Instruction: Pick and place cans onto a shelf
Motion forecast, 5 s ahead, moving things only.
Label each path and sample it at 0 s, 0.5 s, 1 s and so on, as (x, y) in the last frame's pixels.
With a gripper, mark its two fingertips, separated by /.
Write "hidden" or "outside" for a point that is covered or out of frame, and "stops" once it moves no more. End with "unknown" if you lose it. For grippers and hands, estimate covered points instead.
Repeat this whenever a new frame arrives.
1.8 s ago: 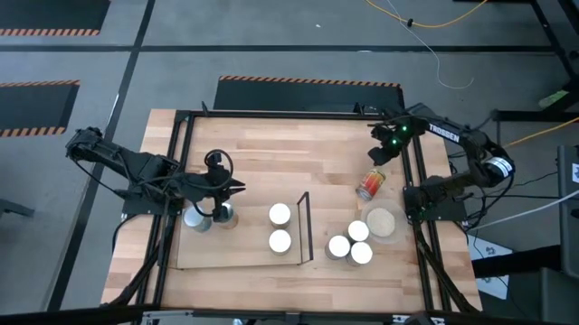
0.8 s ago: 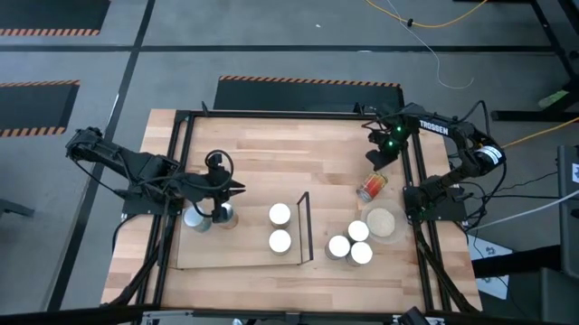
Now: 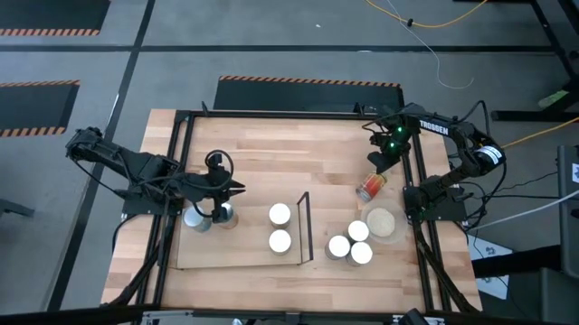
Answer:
red and orange labelled can: (371, 186) (366, 192) (364, 191) (365, 192) (365, 192) (364, 193) (363, 194) stops
robot's right gripper: (377, 173)/(381, 172) (375, 178)/(379, 177) (376, 178)/(379, 177) (375, 171)/(379, 170) (380, 183)/(383, 183) (377, 186)/(380, 186) (374, 184)/(377, 184) (373, 185)/(376, 185) (373, 187)/(376, 187) (372, 186)/(375, 186) (365, 178)/(366, 178)

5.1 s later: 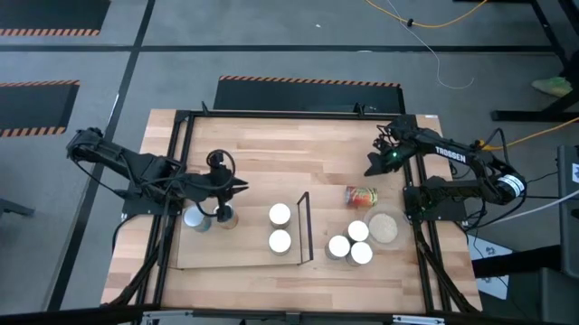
red and orange labelled can: (361, 197) (361, 197) (361, 197) (361, 197) (360, 197) (358, 197) (355, 197) (350, 198) (345, 197) (341, 192) (340, 189)
robot's left gripper: (249, 183)/(250, 186) (286, 165)/(287, 168) (325, 153)/(325, 155) (343, 164)/(343, 166) (341, 175)/(341, 177) (335, 183)/(335, 185) (330, 187)/(330, 189) (329, 200)/(329, 202) (330, 194)/(330, 196) (329, 190)/(329, 192) (328, 188)/(327, 190)
robot's right gripper: (364, 175)/(364, 175) (373, 155)/(373, 155) (383, 169)/(383, 169) (386, 186)/(387, 186) (384, 194)/(384, 194) (378, 196)/(378, 196) (368, 194)/(369, 194) (364, 193)/(364, 193) (357, 192)/(358, 192) (352, 184)/(352, 184) (351, 183)/(351, 183)

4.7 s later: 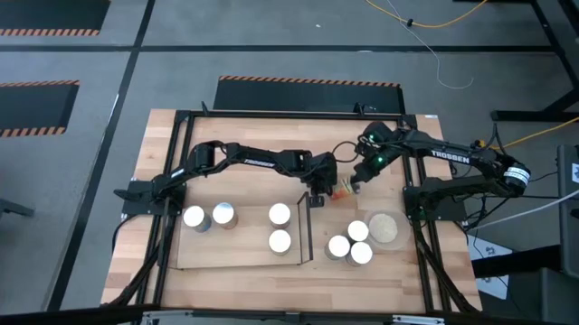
robot's left gripper: (328, 189)/(328, 191) (327, 188)/(327, 190) (325, 188)/(325, 191) (325, 188)/(325, 191) (327, 186)/(327, 188) (318, 169)/(318, 171) (276, 145)/(276, 148) (247, 159)/(247, 162) (249, 170)/(249, 172) stops
robot's right gripper: (351, 182)/(351, 182) (349, 184)/(349, 184) (343, 180)/(343, 180) (342, 179)/(342, 179) (342, 175)/(342, 175) (344, 154)/(344, 154) (342, 147)/(343, 146) (345, 149)/(346, 146) (349, 162)/(352, 159) (344, 174)/(346, 170) (342, 176)/(345, 173)

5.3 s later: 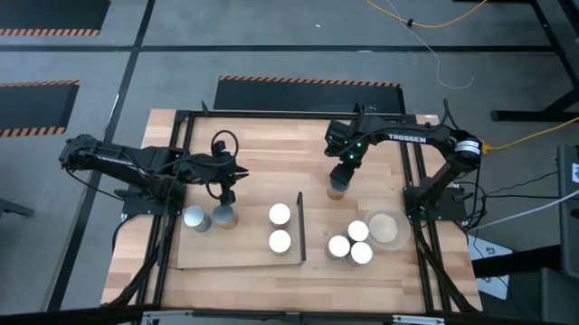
red and orange labelled can: (337, 187) (328, 178) (319, 169) (309, 161) (281, 164) (262, 176) (256, 200) (255, 210) (256, 214) stops
robot's left gripper: (249, 171)/(249, 173) (249, 171)/(249, 173) (249, 171)/(249, 173) (248, 169)/(249, 171) (246, 165)/(246, 167) (224, 155)/(225, 157) (217, 152)/(218, 155) stops
robot's right gripper: (342, 178)/(345, 174) (342, 177)/(343, 176) (340, 173)/(340, 173) (320, 150)/(320, 150) (290, 143)/(290, 143) (268, 163)/(268, 163) (263, 187)/(263, 187) (262, 197)/(262, 197) (262, 200)/(262, 200) stops

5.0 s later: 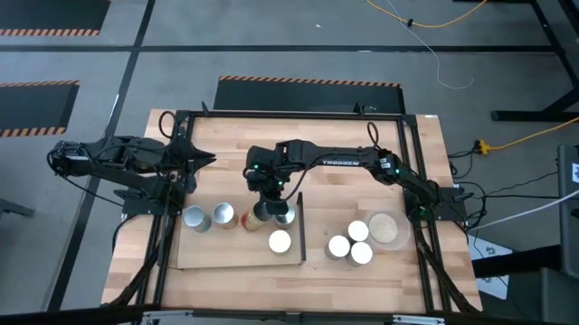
robot's left gripper: (217, 156)/(217, 159) (216, 156)/(217, 159) (216, 156)/(217, 159) (216, 156)/(217, 159) (216, 156)/(217, 159) (216, 156)/(217, 159) (220, 163)/(220, 166) (229, 166)/(230, 169) (242, 176)/(242, 178) (250, 179)/(250, 182) (250, 179)/(250, 182)
robot's right gripper: (262, 202)/(261, 202) (261, 202)/(261, 201) (260, 202)/(260, 201) (261, 203)/(260, 201) (261, 203)/(260, 200) (261, 203)/(260, 200) (262, 201)/(261, 198) (292, 196)/(291, 193) (320, 196)/(319, 193) (335, 215)/(335, 211) (342, 231)/(342, 228)

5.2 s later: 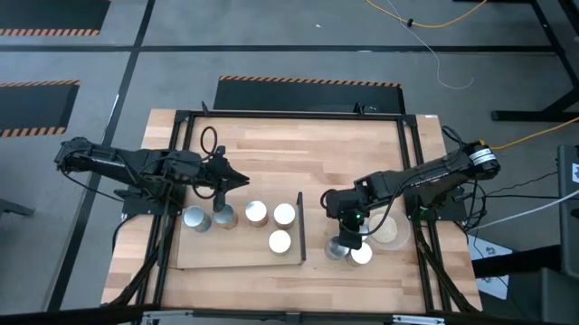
blue labelled can: (337, 247) (337, 247) (337, 248) (336, 248) (332, 247) (324, 205) (316, 177) (309, 170) (305, 166) (302, 162) (299, 159)
robot's right gripper: (341, 234)/(341, 231) (341, 236)/(341, 233) (340, 237)/(340, 234) (338, 238)/(338, 236) (335, 234)/(335, 234) (332, 205)/(332, 205) (315, 155)/(315, 155) (308, 159)/(308, 159) (308, 160)/(307, 160) (307, 161)/(306, 158) (300, 157)/(299, 155)

